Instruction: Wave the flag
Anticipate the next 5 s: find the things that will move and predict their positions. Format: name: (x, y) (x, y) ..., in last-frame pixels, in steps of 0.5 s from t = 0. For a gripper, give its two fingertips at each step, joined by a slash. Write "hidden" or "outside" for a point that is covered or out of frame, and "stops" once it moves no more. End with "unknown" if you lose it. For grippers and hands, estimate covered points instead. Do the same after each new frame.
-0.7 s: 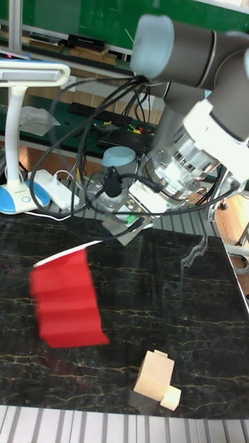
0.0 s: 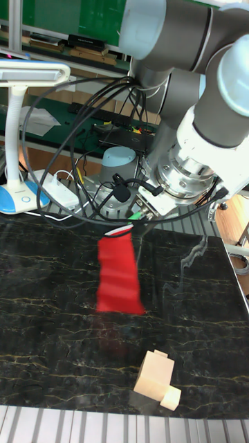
red flag with white pole: (120, 274) (105, 268) (90, 274) (75, 288) (77, 291) (85, 284) (65, 283) (44, 281) (45, 282) (60, 282) (75, 283)
robot gripper: (130, 230)/(127, 226) (122, 233)/(119, 229) (113, 239)/(111, 234) (104, 246)/(102, 241) (104, 245)/(102, 241) (107, 239)/(104, 235) (92, 241)/(89, 237) (77, 243)/(75, 239) (76, 244)/(74, 240) (85, 244)/(83, 240) (94, 243)/(91, 239)

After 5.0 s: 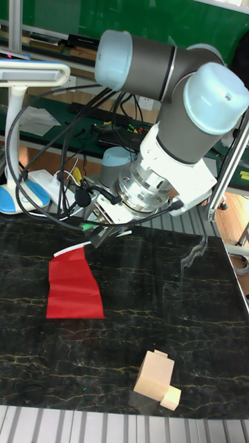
red flag with white pole: (75, 283) (79, 290) (83, 297) (88, 306) (93, 315) (97, 322) (100, 327) (103, 332) (105, 334) stops
robot gripper: (94, 243)/(91, 239) (101, 250)/(99, 246) (109, 256)/(106, 252) (114, 265)/(112, 261) (120, 274)/(117, 270) (124, 283)/(119, 277) (126, 292)/(119, 283) (129, 302)/(119, 289) (130, 310)/(118, 295) (130, 318)/(117, 302) (130, 323)/(116, 306)

